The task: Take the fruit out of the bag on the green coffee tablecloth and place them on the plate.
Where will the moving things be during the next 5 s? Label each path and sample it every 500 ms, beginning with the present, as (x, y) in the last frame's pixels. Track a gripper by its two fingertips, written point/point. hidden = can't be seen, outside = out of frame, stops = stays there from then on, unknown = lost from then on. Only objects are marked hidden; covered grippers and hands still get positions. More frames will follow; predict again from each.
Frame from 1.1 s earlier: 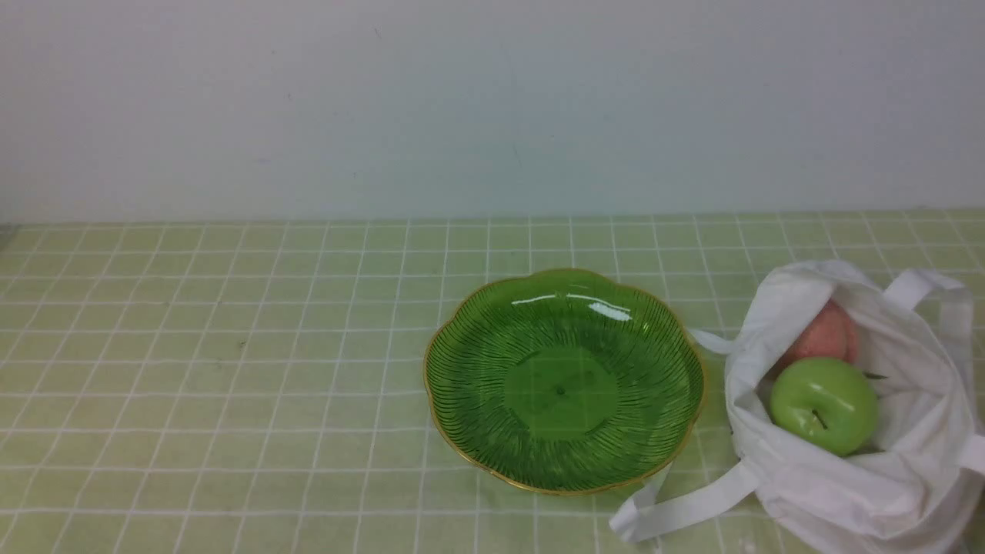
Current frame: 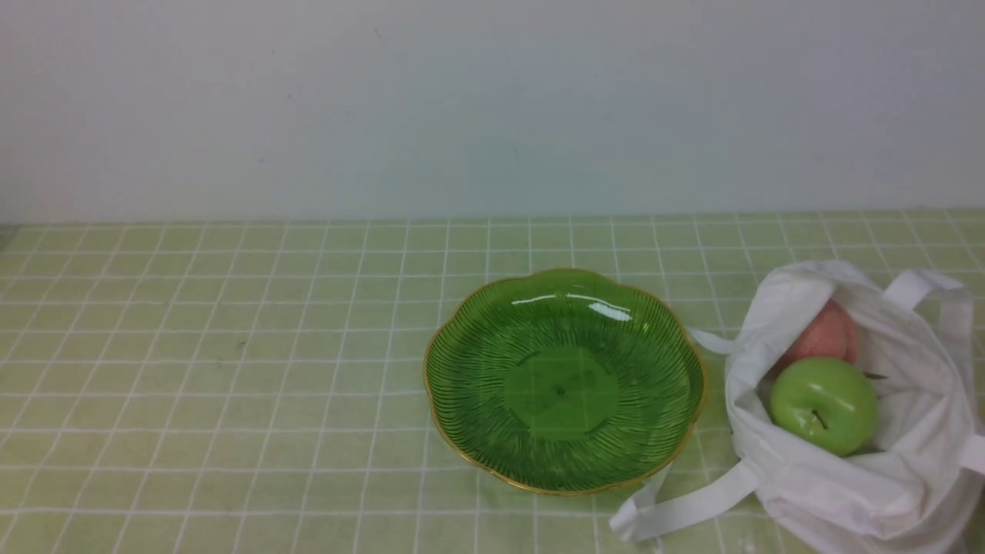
green apple: (823, 406) (823, 406) (823, 406) (823, 406) (823, 406) (823, 406) (824, 406) (835, 397) (710, 368) (559, 400) (517, 415)
robot's right gripper: outside outside outside outside (885, 454)/(889, 454) (805, 384)/(853, 373) (787, 411)/(863, 395) (812, 392)/(879, 378) (667, 372)/(722, 351) (556, 389)/(624, 361) (669, 332)/(742, 313)

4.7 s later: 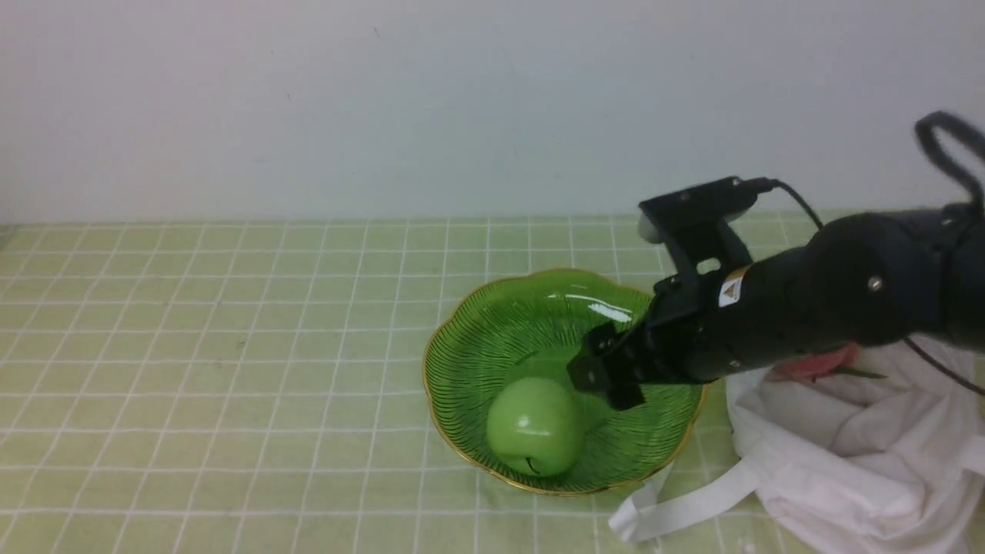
green apple: (536, 426) (501, 404) (534, 406) (579, 403) (561, 407) (536, 405) (526, 412) (518, 409) (535, 406) (557, 409) (560, 415)
robot's right gripper: (576, 375)/(649, 345) (782, 388)/(830, 375) (941, 396)/(941, 396) outside outside outside outside outside outside outside outside

